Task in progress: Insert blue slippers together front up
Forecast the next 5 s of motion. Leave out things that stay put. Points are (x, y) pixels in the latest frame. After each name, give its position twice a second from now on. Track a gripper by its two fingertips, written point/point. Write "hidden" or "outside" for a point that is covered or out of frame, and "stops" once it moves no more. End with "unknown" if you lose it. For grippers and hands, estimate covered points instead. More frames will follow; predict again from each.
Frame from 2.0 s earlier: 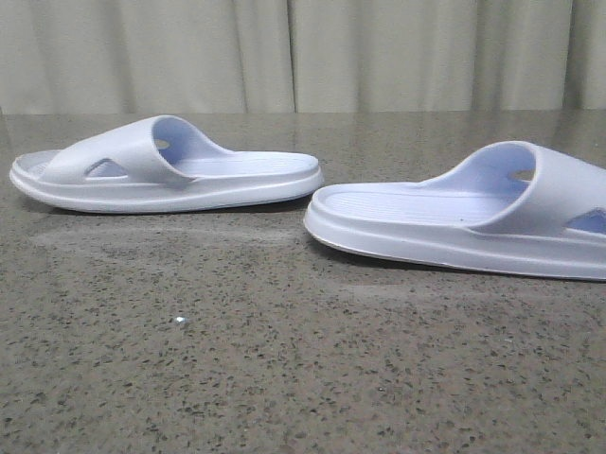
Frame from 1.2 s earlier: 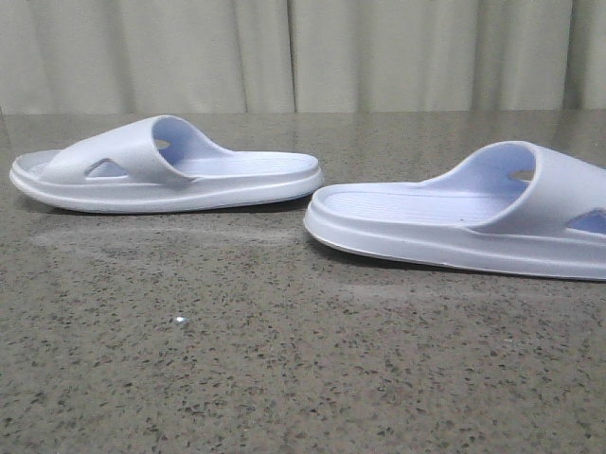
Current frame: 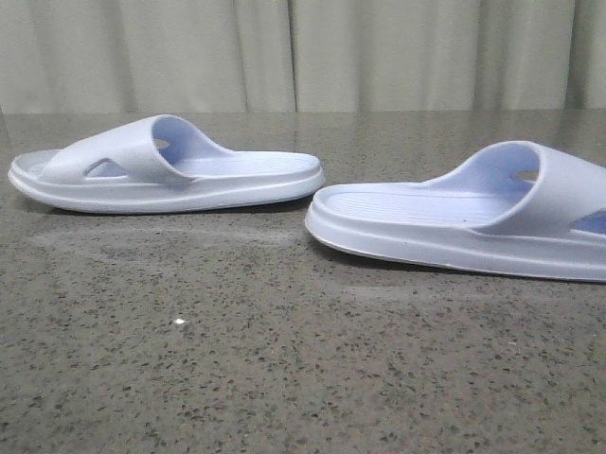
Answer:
pale blue slipper: (166, 173) (166, 173) (166, 173) (166, 173) (166, 173) (166, 173) (166, 173) (166, 173) (147, 158) (123, 140) (132, 84)
pale blue slipper: (490, 219) (490, 219) (490, 219) (489, 218) (486, 216) (484, 215) (483, 215) (483, 215) (463, 146) (438, 59) (416, 19)
robot's left gripper: outside outside outside outside outside outside/(11, 111) (19, 171)/(50, 138) (40, 191)/(65, 163) (41, 160)/(44, 156) outside outside

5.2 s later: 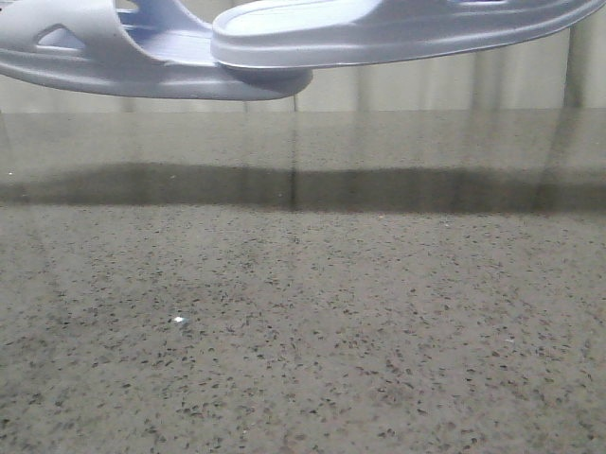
pale blue slipper: (145, 52) (163, 56) (156, 108) (155, 98) (165, 105) (199, 140) (226, 169) (225, 175) stops
pale blue slipper: (407, 16) (384, 24) (317, 85) (272, 100) (293, 108) (315, 119) (331, 129) (326, 134) (321, 131) stops
robot's left gripper: outside (13, 27)/(14, 22) (51, 22)/(52, 16) (60, 22)/(61, 17) (49, 33)/(50, 28) (119, 74)/(122, 71) (88, 123)/(120, 104) (41, 4)/(46, 1) outside outside outside
robot's right gripper: outside outside/(546, 4) (454, 69)/(457, 74) (381, 101)/(384, 105) (437, 46)/(446, 76) (493, 34)/(501, 63) (492, 36)/(501, 65) (508, 25)/(508, 25) outside outside outside

